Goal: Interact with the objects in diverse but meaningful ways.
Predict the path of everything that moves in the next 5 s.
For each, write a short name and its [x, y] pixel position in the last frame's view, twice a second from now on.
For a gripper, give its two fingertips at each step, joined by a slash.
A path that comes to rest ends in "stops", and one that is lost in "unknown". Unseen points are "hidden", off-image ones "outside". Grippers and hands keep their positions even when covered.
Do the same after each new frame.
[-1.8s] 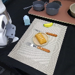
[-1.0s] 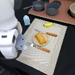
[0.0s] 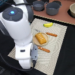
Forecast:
gripper: [30, 57]/[30, 53] [34, 59]/[36, 49] [39, 53]/[43, 41] [45, 45]/[48, 34] [48, 39]/[53, 30] [46, 34]/[56, 29] [43, 35]/[53, 31] [41, 35]/[50, 32] [39, 36]/[49, 32] [39, 35]/[48, 33] [38, 36]/[48, 34]

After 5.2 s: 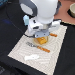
orange toy bread loaf: [41, 39] [41, 39] [43, 38] [45, 36] [48, 33] [51, 24] [46, 21] [41, 22] [35, 26] [29, 31] [21, 36]
gripper: [38, 36]/[48, 34] [36, 37]/[46, 35] [36, 39]/[46, 37] [39, 39]/[45, 38] [45, 34]/[52, 32] [46, 22]/[53, 20] [41, 19]/[48, 18] [37, 21]/[44, 19] [31, 25]/[38, 24] [25, 31]/[32, 30] [17, 35]/[24, 35]

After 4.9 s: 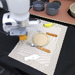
orange toy bread loaf: [23, 35] [13, 40] [10, 42] [10, 42] stops
gripper: [18, 34]/[26, 34] [10, 39]/[17, 39] [6, 41]/[13, 41] [6, 41]/[18, 41] [14, 38]/[26, 37] [22, 37]/[33, 35] [27, 33]/[37, 28] [32, 33]/[40, 26] [38, 33]/[45, 26] [43, 29]/[48, 22] [46, 28]/[47, 21]

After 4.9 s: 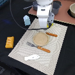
yellow toy banana: [48, 25] [48, 25] [48, 25] [48, 25] [48, 25] [48, 25] [48, 25] [48, 25] [48, 25] [48, 22] [44, 25]
gripper: [46, 28]/[47, 21] [49, 28]/[47, 21] [53, 28]/[51, 21] [53, 28]/[51, 21] [52, 27]/[50, 20] [51, 28]/[49, 22] [51, 28]/[49, 22] [50, 27]/[49, 23] [50, 26]/[49, 24] [50, 22]/[49, 21] [46, 25]/[46, 23]

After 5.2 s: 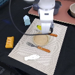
yellow toy banana: [42, 28] [40, 36] [42, 38] [43, 40] stops
gripper: [44, 29]/[44, 27] [41, 37]/[41, 35] [43, 41]/[44, 39] [45, 41]/[45, 34] [46, 33]/[46, 24] [46, 25]/[46, 17] [47, 20]/[46, 12] [46, 16]/[44, 9] [42, 17]/[41, 9] [39, 17]/[37, 10] [36, 15]/[34, 8]

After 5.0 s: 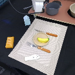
gripper: [36, 15]/[34, 8] [33, 13]/[31, 8] [31, 14]/[29, 8] [31, 15]/[29, 9] [30, 16]/[29, 10] [29, 17]/[28, 11] [28, 19]/[27, 13] [27, 20]/[26, 14] [27, 21]/[26, 15] [27, 20]/[26, 16] [27, 20]/[26, 16]

